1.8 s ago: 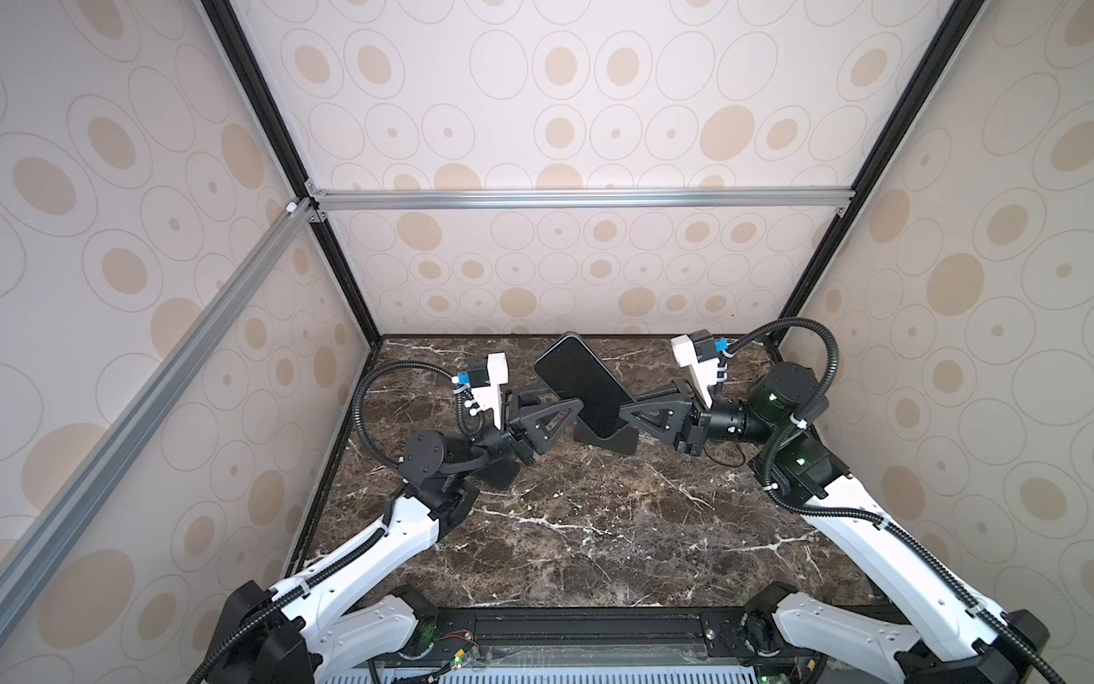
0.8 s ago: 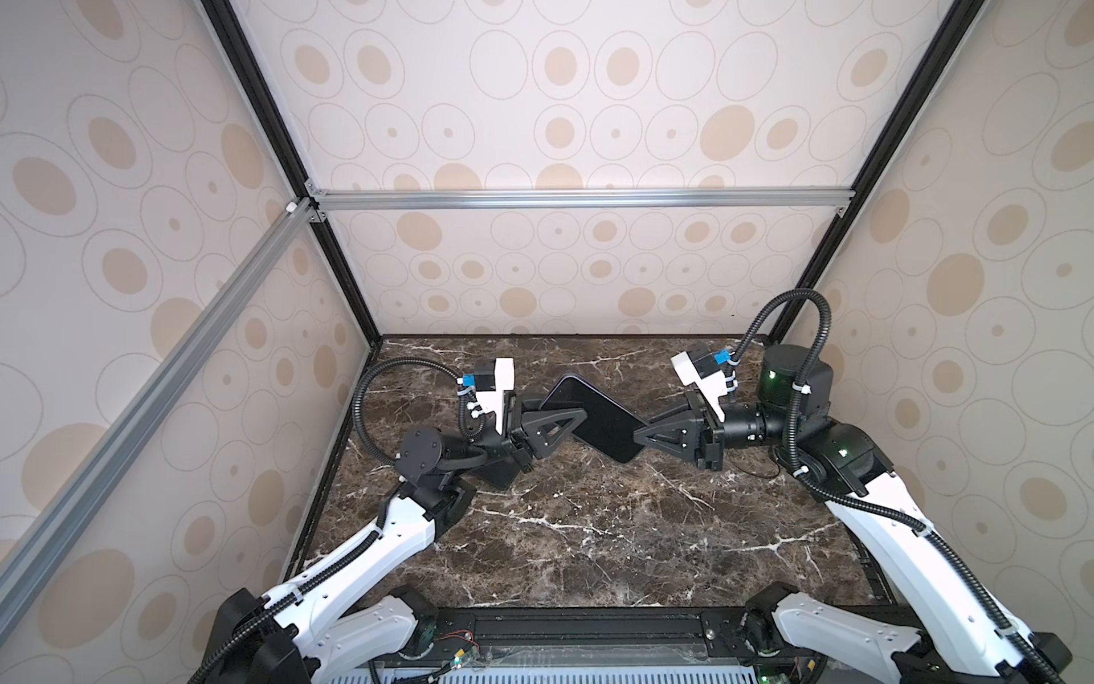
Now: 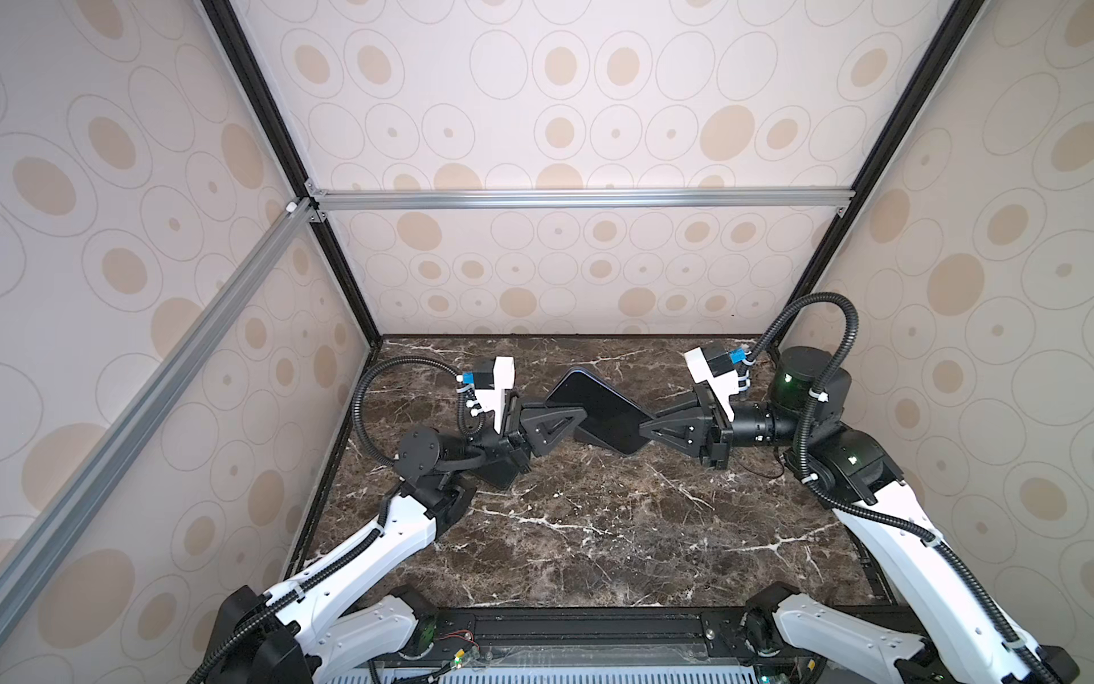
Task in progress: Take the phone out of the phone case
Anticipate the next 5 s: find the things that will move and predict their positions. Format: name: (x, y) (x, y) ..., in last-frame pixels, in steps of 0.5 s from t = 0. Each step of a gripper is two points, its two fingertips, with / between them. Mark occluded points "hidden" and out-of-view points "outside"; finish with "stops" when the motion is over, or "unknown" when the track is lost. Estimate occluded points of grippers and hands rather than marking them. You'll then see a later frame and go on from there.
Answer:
black smartphone with blue edge: (600, 412) (593, 401) (588, 392) stops
black phone case: (600, 410) (593, 399) (588, 390) stops
robot's left gripper: (581, 416)/(581, 420) (575, 403)/(576, 406) (568, 397)/(568, 400) (566, 402)/(565, 405) stops
robot's right gripper: (642, 427)/(641, 423) (644, 408)/(645, 393) (654, 375)/(653, 364) (641, 375)/(638, 367) (641, 377)/(636, 369) (638, 376)/(634, 370) (637, 373)/(633, 367) (635, 370)/(632, 365) stops

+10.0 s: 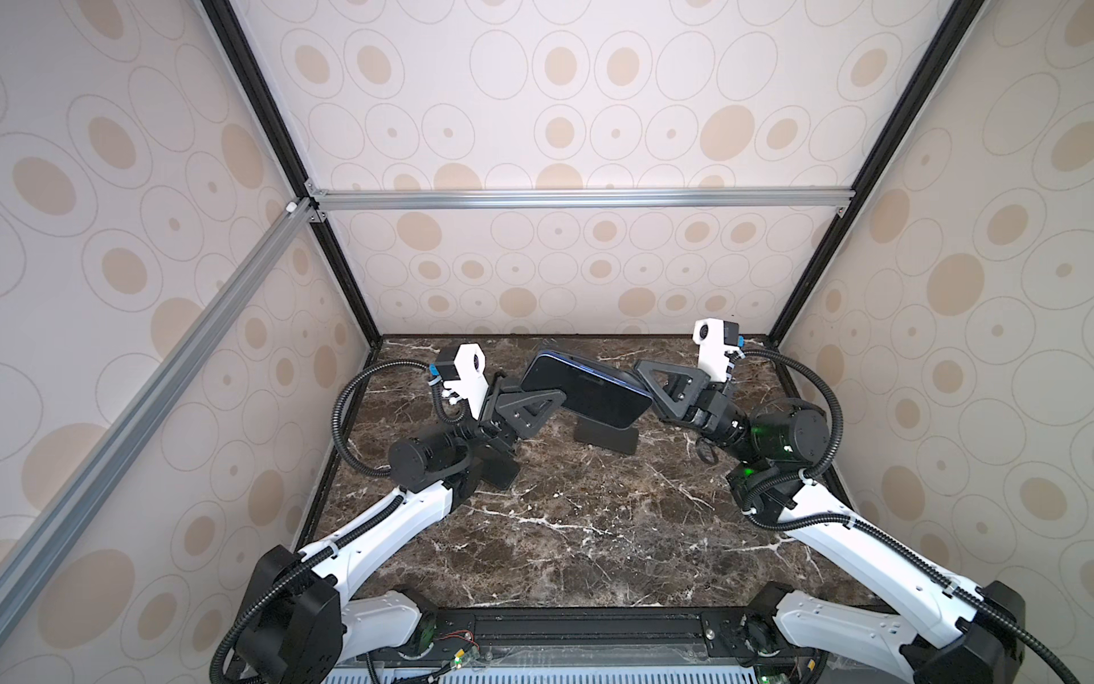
black smartphone with blue edge: (586, 388) (586, 393) (581, 405) (588, 412) (591, 417) (590, 420) (592, 422) (596, 428) (599, 435) (601, 452) (600, 477)
black phone case: (586, 386) (586, 392) (581, 404) (588, 411) (591, 415) (590, 418) (592, 420) (596, 427) (599, 435) (601, 452) (600, 477)
robot's left gripper: (564, 403)/(563, 408) (562, 408)/(561, 412) (559, 415)/(559, 419) (572, 422)/(572, 426) (572, 428)/(572, 433) (571, 430)/(571, 434) (577, 425)/(577, 429) (582, 429)/(582, 433) (584, 433)/(584, 437) (586, 443)/(586, 446) (587, 472)/(586, 474)
robot's right gripper: (636, 368)/(633, 368) (633, 369)/(631, 368) (669, 404)/(673, 388) (636, 450)/(639, 430) (643, 447)/(646, 426) (628, 449)/(628, 431) (618, 449)/(619, 434) (612, 447)/(612, 433) (607, 443)/(608, 433) (607, 450)/(607, 447) (605, 479)/(605, 477)

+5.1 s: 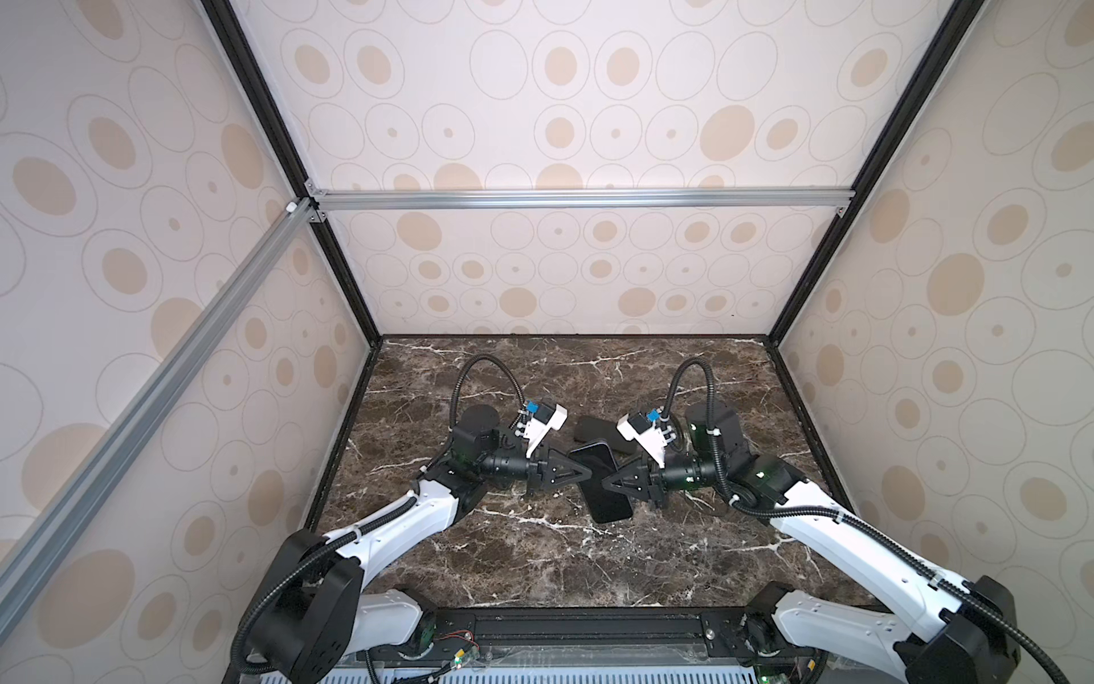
black smartphone with blue edge: (600, 482) (600, 483) (603, 484) (622, 480) (659, 471) (678, 476) (670, 479) stops
robot's left gripper: (587, 474)/(587, 476) (591, 480)/(591, 481) (591, 468)/(593, 475) (579, 464)/(589, 471) (565, 457)/(583, 464) (554, 452)/(580, 461) (553, 447)/(580, 456) (554, 449)/(580, 458) (542, 438)/(575, 446) (501, 441)/(533, 437) (492, 452)/(514, 442)
robot's right gripper: (605, 481)/(606, 479) (605, 485)/(606, 484) (605, 482)/(606, 481) (617, 484)/(618, 483) (657, 480)/(659, 480) (680, 475)/(682, 476) (671, 476)/(673, 476) (671, 478)/(681, 482) (677, 471)/(691, 473) (615, 479)/(627, 476) (594, 474)/(601, 472)

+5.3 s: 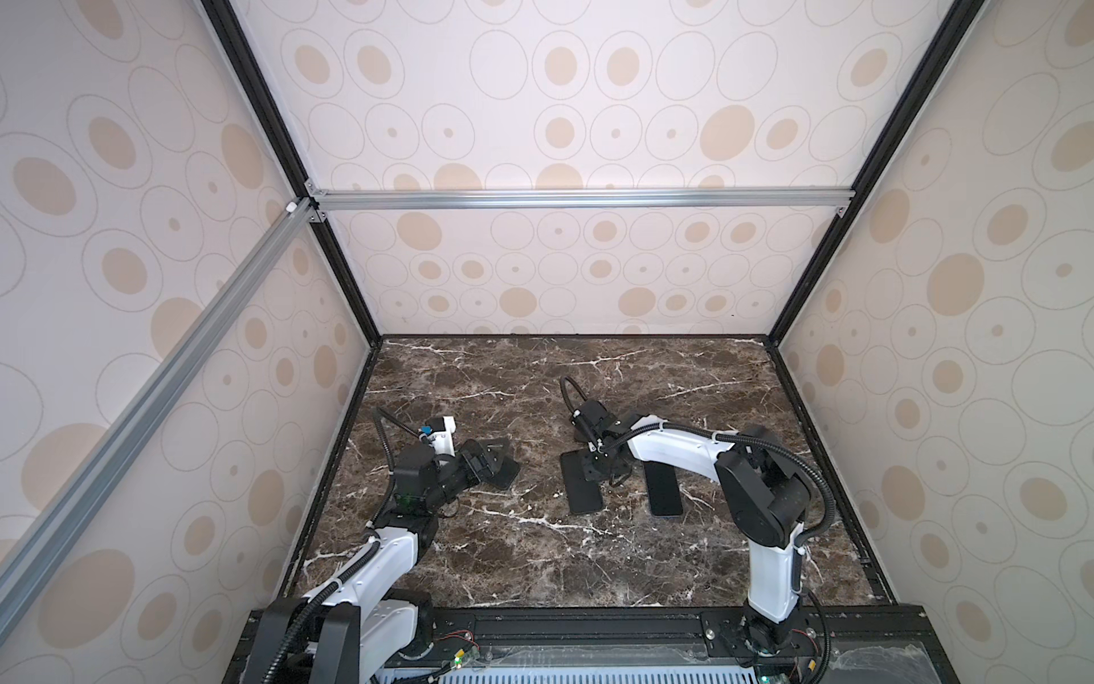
black phone case: (581, 482) (581, 482) (591, 471) (629, 443) (663, 421) (657, 420) stops
robot's left gripper: (487, 454)/(507, 442) (484, 460)/(505, 446) (481, 458)/(509, 445) (553, 449)/(587, 446) (582, 443)/(616, 444) (581, 444)/(615, 445) (580, 444)/(615, 445) (578, 446)/(613, 447) (577, 446)/(611, 446) (539, 434)/(570, 428) (506, 440)/(533, 428)
robot's right gripper: (593, 474)/(598, 473) (593, 475)/(595, 474) (595, 472)/(595, 472) (657, 433)/(657, 433) (678, 418)/(678, 418) (672, 412)/(672, 412) (661, 418)/(661, 418) (659, 419)/(659, 419) (663, 418)/(666, 418) (640, 404)/(655, 402) (596, 427)/(615, 420)

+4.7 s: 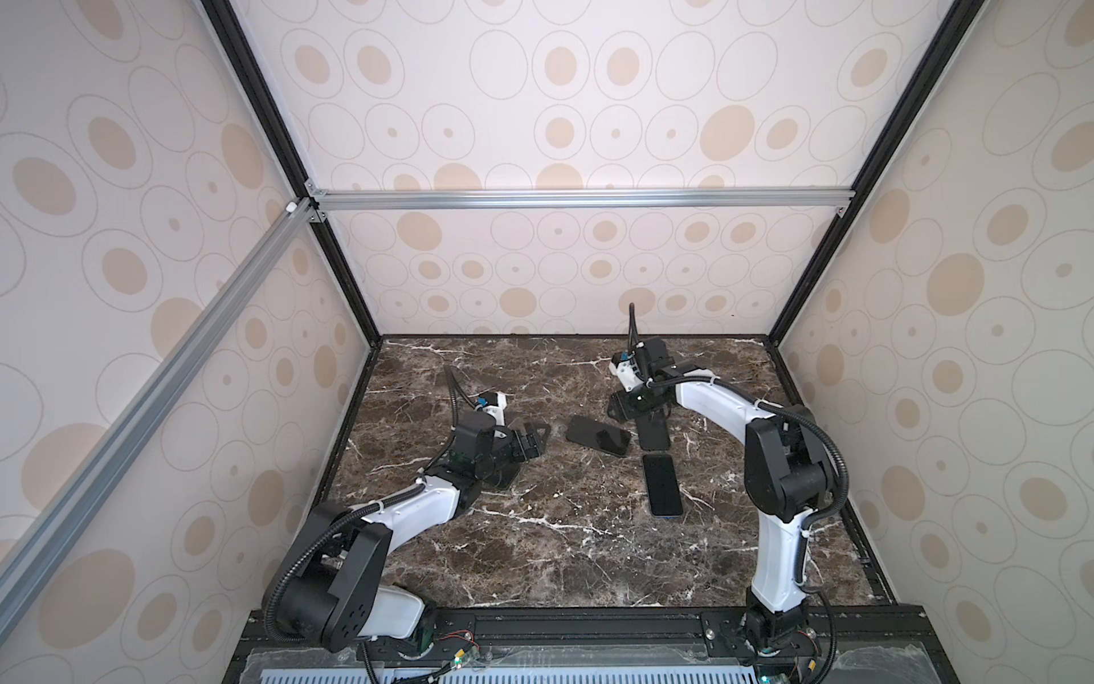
black smartphone in dark case: (598, 436) (598, 436) (598, 436) (594, 439) (590, 441) (590, 441) (588, 445) (588, 445) (585, 448) stops
robot's left gripper: (521, 436)/(550, 427) (506, 440)/(533, 428) (507, 441)/(533, 430) (507, 442)/(534, 431) (507, 442)/(534, 431) (507, 443)/(534, 432) (507, 443)/(534, 432) (508, 445)/(534, 433) (530, 458)/(555, 445) (559, 467)/(576, 454) (575, 461)/(581, 455)
robot's right gripper: (610, 413)/(627, 407) (594, 429)/(615, 420) (593, 436)/(614, 427) (592, 449)/(612, 436) (587, 455)/(607, 438) (583, 461)/(609, 442) (587, 467)/(610, 444) (590, 464)/(610, 446) (590, 473)/(614, 463) (584, 481)/(607, 475) (577, 477)/(599, 470)

